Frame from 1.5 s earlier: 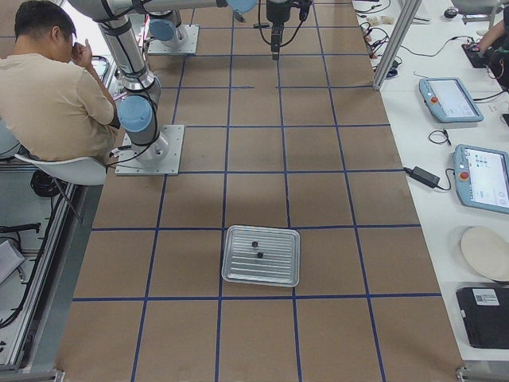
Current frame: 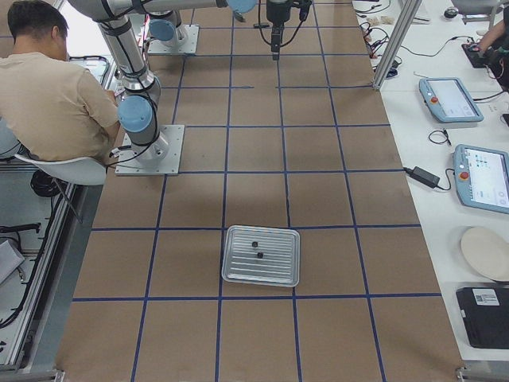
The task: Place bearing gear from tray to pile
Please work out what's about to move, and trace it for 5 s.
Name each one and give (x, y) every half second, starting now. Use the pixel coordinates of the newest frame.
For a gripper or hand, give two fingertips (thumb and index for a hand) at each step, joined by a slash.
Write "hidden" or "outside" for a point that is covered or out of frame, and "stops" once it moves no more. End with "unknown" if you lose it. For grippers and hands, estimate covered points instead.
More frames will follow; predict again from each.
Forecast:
robot's right gripper: (279, 44)/(276, 59) (279, 45)/(276, 59) (279, 45)/(276, 60) (279, 45)/(276, 60) (279, 47)/(278, 62) (283, 76)/(290, 92) (267, 141)/(275, 165) (248, 197)/(256, 224) (248, 241)/(258, 267) (246, 241)/(254, 265) (248, 237)/(257, 260)

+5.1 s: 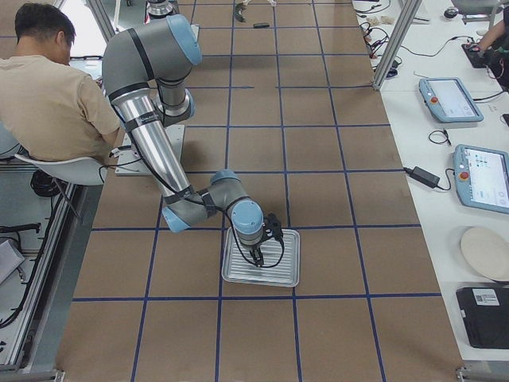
robot's right gripper: (249, 237)/(258, 260) (249, 244)/(264, 263) (248, 250)/(273, 254) (251, 254)/(275, 253) (254, 257)/(273, 256) (260, 257)/(268, 257) (268, 215)/(277, 216) (278, 149)/(285, 152) (280, 102)/(284, 106) (281, 77)/(282, 82) (276, 71)/(277, 76)

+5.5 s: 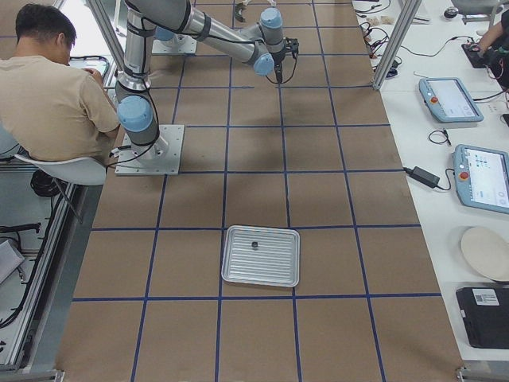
small black bearing gear: (280, 82) hidden hidden hidden (280, 82) (280, 82) (280, 71) (280, 57) hidden hidden hidden
robot's left gripper: outside outside/(281, 2) (284, 25)/(288, 36) (280, 58)/(286, 70) (277, 72)/(282, 83) (280, 77)/(282, 83) (279, 76)/(280, 78) (280, 57)/(281, 59) (277, 32)/(277, 34) (272, 12)/(271, 13) (267, 10)/(267, 11)
robot's right gripper: (279, 70)/(280, 81) (282, 79)/(286, 94) (277, 121)/(284, 139) (262, 187)/(269, 209) (250, 225)/(262, 246) (250, 233)/(260, 250) (251, 236)/(261, 253) (250, 237)/(259, 251) (252, 240)/(256, 248) (252, 242)/(255, 247) (252, 229)/(255, 234)

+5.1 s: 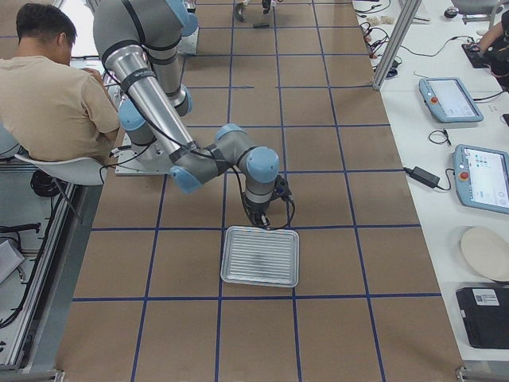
hand on the left: (87, 72)/(82, 68) outside outside outside (95, 94)/(102, 91) (84, 83)/(87, 78) (71, 73)/(71, 65) (51, 62)/(50, 54) (32, 51)/(30, 42) (29, 49)/(27, 40) (41, 57)/(40, 47)
robot's left gripper: (267, 11)/(266, 12) (272, 6)/(268, 13) (275, 8)/(271, 15) (277, 15)/(274, 23) (278, 18)/(275, 27) (282, 13)/(279, 22) (278, 19)/(277, 29) (269, 43)/(272, 54) (263, 62)/(266, 74) (267, 69)/(269, 81) (268, 71)/(270, 83)
robot's right gripper: (253, 219)/(256, 225) (262, 145)/(263, 150) (267, 93)/(266, 96) (265, 73)/(264, 77) (265, 70)/(263, 74) (270, 68)/(266, 77) (281, 60)/(279, 75) (291, 54)/(293, 69) (297, 43)/(298, 58) (294, 42)/(294, 57) (290, 48)/(292, 63)

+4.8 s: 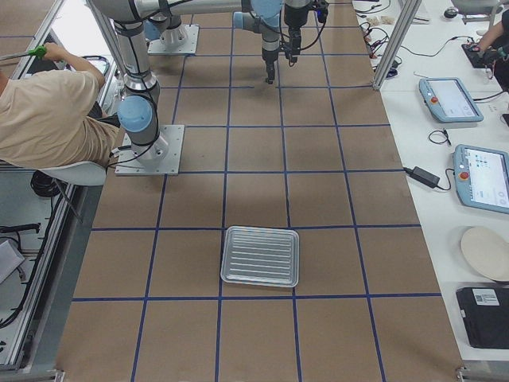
hand on the left: (41, 56)/(40, 46) (42, 58)/(42, 49) (44, 60)/(43, 51) (46, 63)/(45, 54) (48, 62)/(47, 53) (49, 61)/(48, 52) (51, 60)/(50, 51) (30, 54)/(29, 45) (8, 48)/(6, 38) outside outside
robot's left gripper: (268, 71)/(270, 82) (267, 73)/(269, 83) (267, 75)/(268, 83) (269, 77)/(270, 80) (276, 64)/(276, 67) (281, 36)/(281, 39) (275, 14)/(275, 16) (268, 9)/(268, 11) (265, 13)/(265, 16) (269, 3)/(267, 11) outside/(272, 6)

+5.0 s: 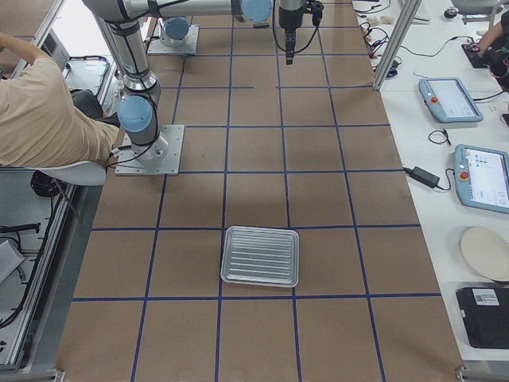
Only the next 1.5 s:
robot's left gripper: outside/(272, 7) outside outside outside

